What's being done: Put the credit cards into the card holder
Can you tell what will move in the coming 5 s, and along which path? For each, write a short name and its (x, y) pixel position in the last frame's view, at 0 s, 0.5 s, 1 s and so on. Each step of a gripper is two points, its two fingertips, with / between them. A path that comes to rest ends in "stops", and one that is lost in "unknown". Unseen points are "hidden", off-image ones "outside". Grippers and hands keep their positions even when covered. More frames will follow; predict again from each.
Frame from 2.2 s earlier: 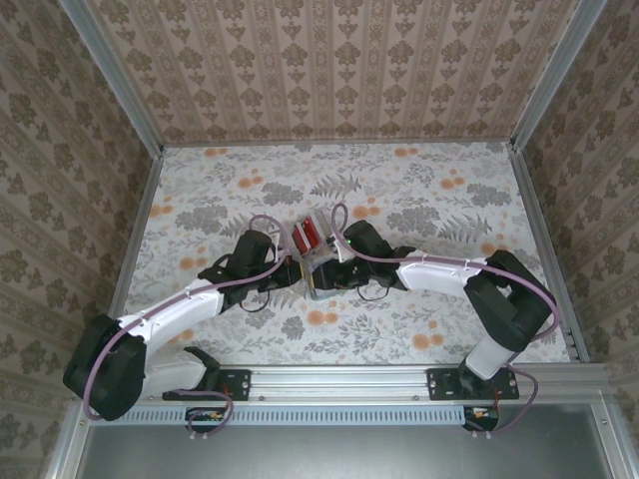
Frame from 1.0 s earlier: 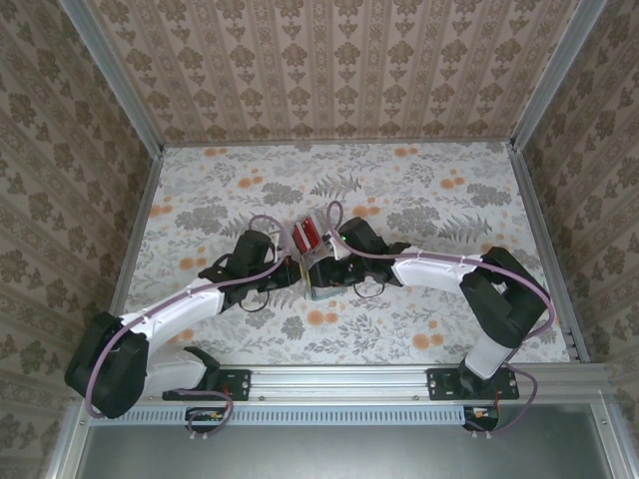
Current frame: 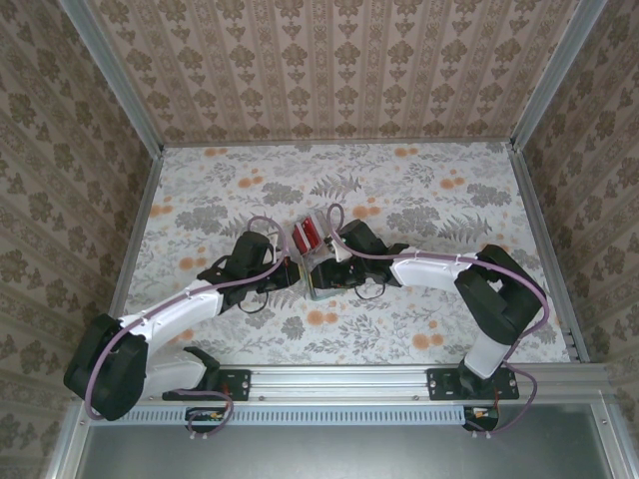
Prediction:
robot's left gripper: (298, 272)/(299, 272) (298, 272)/(299, 272) (299, 272)/(299, 272) (299, 272)/(299, 272) (297, 273)/(298, 273) (280, 284)/(280, 284) (258, 292)/(273, 286) (250, 271)/(268, 264) (260, 258)/(278, 250) (270, 255)/(286, 247) (271, 254)/(287, 246)
robot's right gripper: (312, 282)/(323, 282) (311, 283)/(322, 283) (310, 282)/(321, 282) (311, 284)/(322, 284) (316, 282)/(327, 281) (332, 279)/(344, 280) (330, 251)/(342, 251) (317, 225)/(330, 224) (311, 222)/(324, 222) (308, 225)/(319, 223) (310, 225)/(317, 224)

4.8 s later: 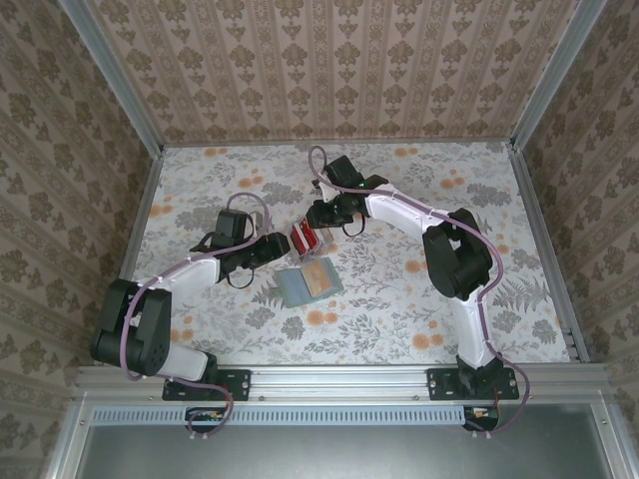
orange card with black stripe: hidden hidden (313, 232) (313, 249) (314, 266) (315, 279) stops
robot's left gripper: (271, 254)/(287, 246) (271, 254)/(288, 246) (272, 254)/(288, 247) (271, 252)/(287, 245) (268, 275)/(280, 270) (276, 290)/(280, 288) (281, 287)/(283, 286) stops
robot's right gripper: (310, 224)/(317, 224) (312, 223)/(315, 223) (315, 224)/(317, 223) (322, 214)/(324, 214) (326, 251)/(327, 251) (315, 272)/(317, 272) (318, 274)/(319, 274) (315, 274)/(316, 274) stops

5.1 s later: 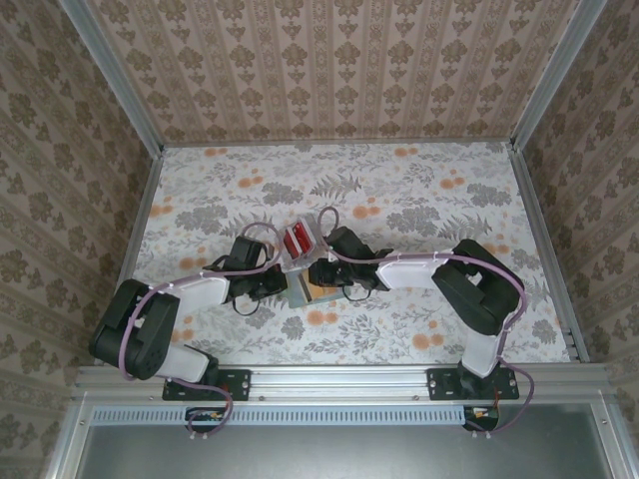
robot's left gripper: (285, 285)/(285, 285) (286, 285)/(286, 285) (286, 286)/(286, 286) (286, 286)/(286, 286) (286, 286)/(286, 286) (286, 286)/(286, 286) (286, 286)/(286, 286) (286, 286)/(286, 286) (286, 286)/(286, 286) (286, 287)/(286, 287) (293, 302)/(293, 302)
robot's right gripper: (310, 277)/(316, 277) (321, 279)/(328, 278) (320, 295)/(325, 294) (319, 304)/(323, 303) (311, 302)/(316, 300) (318, 285)/(323, 284) (309, 285)/(314, 284) (302, 288)/(307, 286) (307, 284)/(312, 282) (300, 286)/(305, 284) (324, 289)/(330, 287)

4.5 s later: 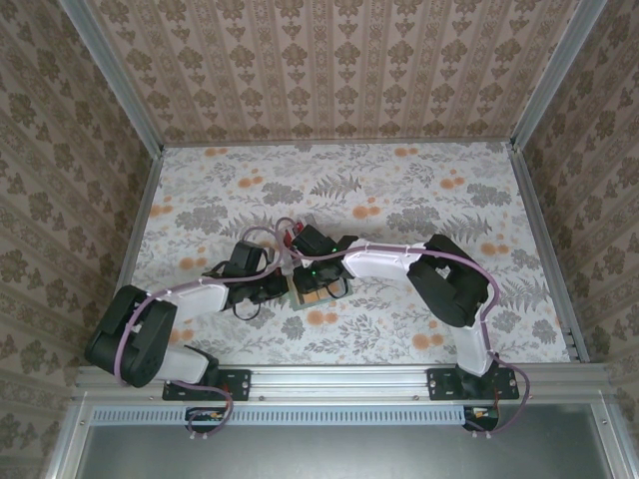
teal card holder: (318, 286) hidden hidden hidden hidden hidden (351, 278) stops
orange card with black stripe: (313, 286) hidden hidden hidden hidden hidden (357, 288) stops
robot's left gripper: (286, 287)/(286, 287) (293, 303)/(293, 303) (322, 317)/(322, 317) (369, 303)/(384, 305) (311, 255)/(327, 253) (265, 251)/(279, 244) (272, 254)/(285, 247) stops
robot's right gripper: (300, 286)/(305, 284) (325, 289)/(330, 287) (355, 275)/(360, 275) (377, 265)/(383, 266) (352, 237)/(360, 237) (305, 228)/(317, 227) (298, 230)/(311, 228) (299, 230)/(311, 229) (301, 229)/(309, 227) (303, 227)/(308, 227) (309, 227)/(309, 227)

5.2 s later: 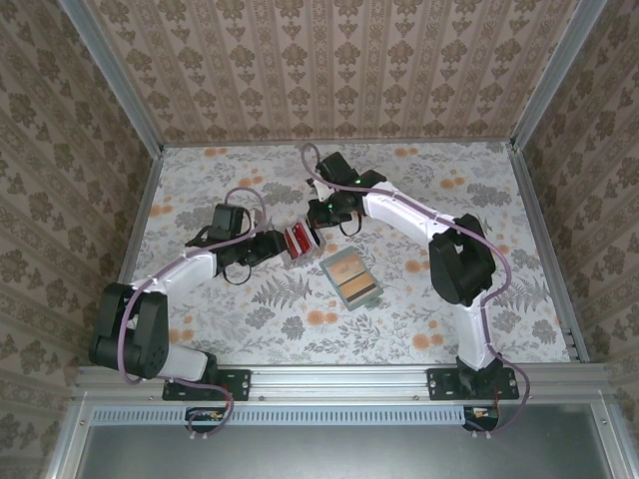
teal card holder: (351, 278) (351, 278) (351, 278) (351, 278) (351, 278) (351, 278) (351, 278) (351, 278) (351, 278) (355, 264) (355, 260)
orange card with black stripe: (357, 288) (357, 288) (357, 288) (357, 288) (357, 288) (357, 288) (357, 288) (357, 288) (357, 288) (365, 268) (367, 263)
black card: (313, 233) (319, 214) (313, 207) (305, 205) (305, 206) (306, 208) (318, 230) (337, 266) (356, 302) (376, 296) (371, 279)
robot's left gripper: (272, 252)/(285, 245) (274, 248)/(287, 241) (288, 221)/(296, 214) (298, 209)/(302, 203) (303, 202)/(303, 202) (306, 203)/(306, 203) (306, 215)/(312, 211) (325, 215)/(334, 214) (325, 220)/(335, 219) (337, 227)/(347, 226) (346, 235)/(354, 235)
robot's right gripper: (313, 223)/(313, 223) (324, 205)/(324, 205) (321, 199)/(321, 199) (314, 196)/(314, 196) (313, 199)/(318, 203) (312, 205)/(314, 206) (334, 233)/(334, 233) (352, 291)/(352, 291) (360, 307)/(360, 307) (382, 289)/(382, 289) (375, 275)/(375, 275)

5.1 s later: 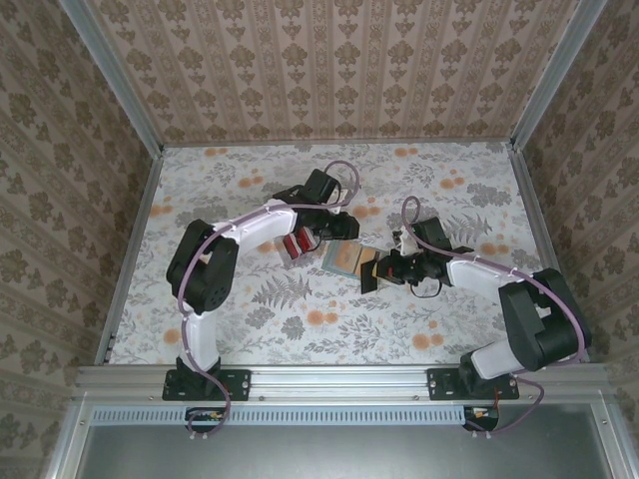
teal card holder: (355, 260) (355, 262) (354, 261) (354, 261) (354, 261) (354, 261) (354, 261) (351, 261) (346, 260) (339, 259) (332, 259)
clear box with red cards: (301, 242) (297, 242) (292, 242) (292, 242) (292, 242) (292, 242) (292, 242) (290, 242) (288, 241) (286, 241) hidden
orange card with black stripe: (367, 263) (367, 265) (367, 263) (367, 263) (367, 263) (367, 263) (367, 263) (364, 263) (358, 261) (352, 259) (345, 258)
black card: (369, 276) (366, 270) (366, 263) (365, 263) (365, 256) (364, 255) (360, 254) (356, 255) (351, 257) (348, 260) (348, 262)
robot's left gripper: (347, 236)/(356, 236) (341, 245)/(348, 245) (338, 251)/(341, 251) (338, 251)/(338, 251) (338, 251)/(338, 251) (338, 250)/(338, 250) (339, 250)/(339, 250) (339, 250)/(339, 250) (337, 251)/(337, 251) (325, 254)/(332, 254) (313, 252)/(328, 253)
robot's right gripper: (374, 273)/(374, 273) (371, 267)/(371, 267) (372, 259)/(372, 259) (370, 262)/(370, 262) (371, 254)/(371, 254) (369, 255)/(369, 255) (367, 253)/(367, 253) (359, 255)/(359, 255) (354, 257)/(354, 257) stops

